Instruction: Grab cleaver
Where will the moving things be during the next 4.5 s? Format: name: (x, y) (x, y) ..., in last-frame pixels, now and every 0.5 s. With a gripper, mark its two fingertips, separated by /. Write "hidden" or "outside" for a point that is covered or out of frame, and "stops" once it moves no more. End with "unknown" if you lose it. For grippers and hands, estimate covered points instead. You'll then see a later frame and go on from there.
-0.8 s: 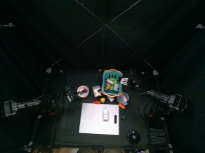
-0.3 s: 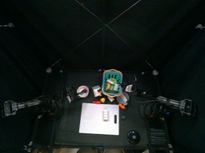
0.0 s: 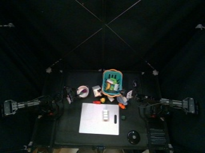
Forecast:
robot's left gripper: (79, 89)/(81, 96) (81, 95)/(82, 102) (81, 96)/(82, 103) (81, 94)/(82, 101) (83, 94)/(84, 100) (89, 96)/(90, 102) (90, 96)/(91, 102) (90, 96)/(91, 102) (91, 94)/(92, 101) (91, 94)/(92, 101)
robot's right gripper: (119, 92)/(123, 90) (117, 103)/(121, 101) (123, 103)/(128, 102) (126, 106)/(131, 103) (127, 105)/(132, 102) (126, 105)/(131, 102) (127, 105)/(129, 103) (128, 103)/(130, 102) (127, 106)/(129, 105) (128, 109)/(130, 107)

